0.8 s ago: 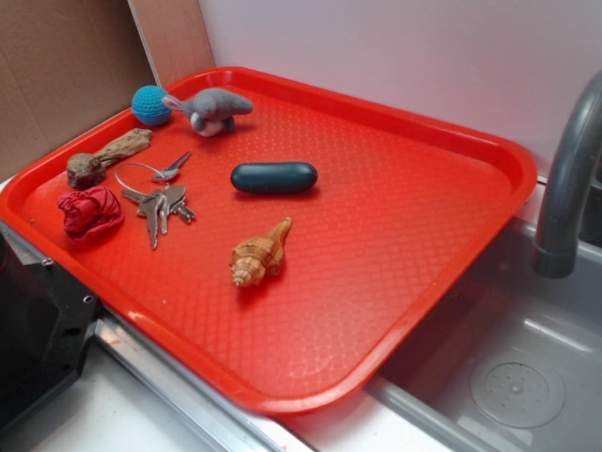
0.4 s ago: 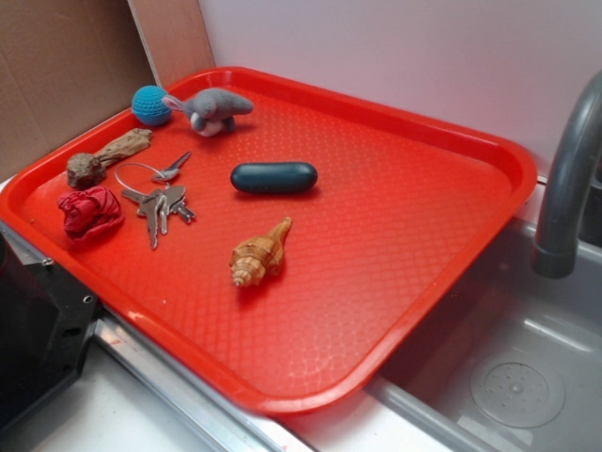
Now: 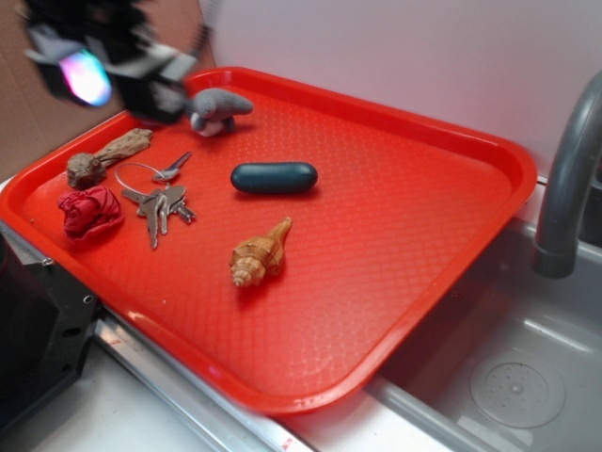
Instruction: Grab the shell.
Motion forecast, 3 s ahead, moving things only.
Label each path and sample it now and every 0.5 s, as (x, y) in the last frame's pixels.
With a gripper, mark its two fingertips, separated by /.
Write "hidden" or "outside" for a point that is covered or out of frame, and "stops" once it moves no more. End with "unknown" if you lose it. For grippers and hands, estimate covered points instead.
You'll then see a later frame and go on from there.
robot's right gripper: (98, 116)/(161, 129) (171, 232)/(240, 247) (194, 256)/(262, 277) (242, 250)/(310, 270) (234, 268)/(301, 295) (219, 282)/(284, 312) (231, 265)/(279, 287)

